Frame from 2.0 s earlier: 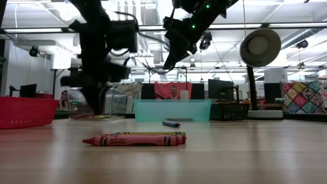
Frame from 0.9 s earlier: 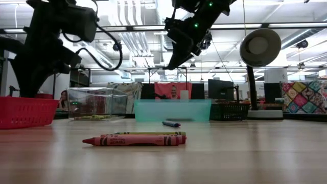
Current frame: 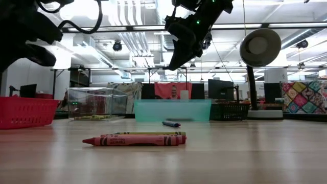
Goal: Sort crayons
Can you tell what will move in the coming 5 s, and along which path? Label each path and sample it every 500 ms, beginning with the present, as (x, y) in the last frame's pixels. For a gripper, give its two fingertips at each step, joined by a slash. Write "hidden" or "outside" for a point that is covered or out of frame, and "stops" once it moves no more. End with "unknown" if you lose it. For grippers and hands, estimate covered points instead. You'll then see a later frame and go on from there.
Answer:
robot's left gripper: outside outside (7, 102)/(7, 102) (92, 56)/(92, 56) (110, 16)/(110, 16) outside (115, 3)/(115, 3) (116, 6)/(116, 6) (118, 10)/(118, 10) (120, 15)/(120, 15) (120, 15)/(120, 15)
robot's right gripper: (171, 69)/(172, 70) (170, 68)/(171, 68) (170, 68)/(171, 68) (169, 64)/(171, 66) (168, 82)/(171, 83) (163, 103)/(166, 104) (165, 120)/(168, 120) (157, 114)/(160, 115) (156, 108)/(159, 109) (162, 111)/(164, 111) (159, 111)/(168, 111)

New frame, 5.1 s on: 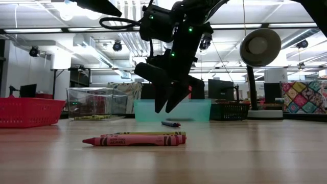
blue crayon: (170, 124) (170, 124) (170, 124) (169, 124) (168, 124) (167, 124) (165, 103) (170, 68) (203, 76) (221, 91) (220, 92)
red crayon: (173, 124) (173, 124) (173, 124) (178, 124) (185, 123) (193, 123) (191, 123) stops
robot's left gripper: (120, 15)/(120, 15) (120, 15)/(120, 15) (120, 15)/(120, 15) (120, 16)/(120, 16) (119, 17)/(119, 17) (119, 17)/(119, 17) (121, 15)/(121, 15) outside outside (117, 1)/(117, 1) (114, 13)/(114, 13)
robot's right gripper: (159, 111)/(167, 111) (161, 113)/(168, 113) (166, 114)/(166, 114) (166, 120)/(166, 120) (159, 112)/(160, 112) (157, 115)/(165, 115) (160, 129)/(161, 129) (167, 70)/(167, 70) (202, 75)/(202, 74) (221, 92)/(221, 92) (219, 93)/(219, 93)

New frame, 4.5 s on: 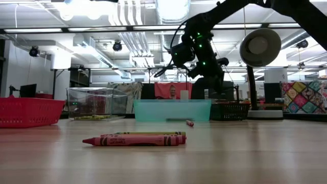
red crayon: (190, 123) (190, 123) (190, 123) (190, 123) (190, 123) (190, 123) (190, 123) (190, 123) (191, 123) (195, 124) (189, 114)
robot's left gripper: (117, 1)/(117, 1) (114, 13)/(114, 13) (114, 14)/(114, 14) (114, 14)/(114, 14) (113, 15)/(113, 15) (113, 15)/(113, 15) (119, 21)/(119, 21) (118, 20)/(118, 20) (115, 22)/(115, 22) stops
robot's right gripper: (221, 92)/(221, 92) (219, 93)/(219, 93) (220, 93)/(220, 93) (221, 94)/(221, 94) (221, 95)/(221, 94) (220, 86)/(222, 83) (199, 67)/(204, 66) (194, 89)/(199, 87) (192, 118)/(197, 116) (187, 121)/(191, 120) (188, 126)/(191, 124)

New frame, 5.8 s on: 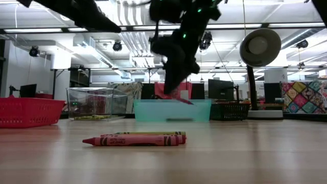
red crayon: (180, 99) (140, 39) (132, 11) (131, 8) (128, 9) (117, 23) (89, 46) hidden hidden hidden hidden
robot's left gripper: (120, 30)/(120, 30) (123, 16)/(122, 15) (128, 23)/(126, 16) (139, 22)/(137, 16) (135, 21)/(135, 21) (120, 30)/(120, 30) (88, 57)/(88, 57) (27, 79)/(27, 79) (4, 90)/(4, 90) (7, 91)/(4, 92) (67, 72)/(66, 71)
robot's right gripper: (168, 94)/(168, 94) (137, 27)/(137, 27) outside outside outside (131, 17)/(132, 21) (132, 17)/(133, 22) (133, 22)/(135, 27) (134, 23)/(135, 28) (135, 25)/(136, 30) (142, 32)/(144, 39)

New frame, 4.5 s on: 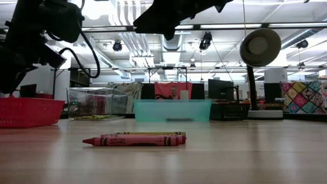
yellow crayon: (149, 135) (149, 135) (149, 135) (149, 135) (149, 135) (149, 135) (148, 135) (147, 133) (146, 132) (129, 103) (116, 75)
robot's left gripper: (7, 91)/(4, 92) (67, 72)/(66, 71) (95, 46)/(93, 44) (104, 38)/(102, 35) (133, 68)/(131, 66) (149, 106)/(145, 107) (146, 133)/(143, 138) (146, 134)/(144, 138) (145, 132)/(145, 133) (124, 100)/(124, 100) (114, 69)/(114, 69)
robot's right gripper: (135, 25)/(136, 30) (142, 32)/(144, 39) (147, 13)/(149, 24) (166, 1)/(166, 13) (192, 47)/(191, 53) (189, 48)/(189, 53) stops

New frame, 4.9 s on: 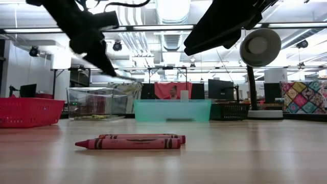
yellow crayon: (119, 77) (104, 70) (100, 82) (99, 97) (101, 105) (100, 114) stops
robot's left gripper: (114, 76)/(114, 76) (101, 68)/(101, 68) (95, 83)/(95, 83) (98, 95)/(98, 95) (98, 103)/(98, 103) (100, 103)/(100, 104) (100, 95)/(100, 95) (121, 67)/(122, 67) (123, 48)/(124, 46) (126, 35)/(126, 33) (127, 33)/(127, 30)
robot's right gripper: (187, 47)/(187, 52) (185, 49)/(185, 54) (188, 64)/(189, 66) (181, 73)/(183, 73) (182, 74)/(184, 74) (182, 74)/(185, 74) (182, 74)/(184, 74) (169, 67)/(171, 71) (150, 85)/(151, 87) (163, 118)/(162, 118) (165, 133)/(165, 131)

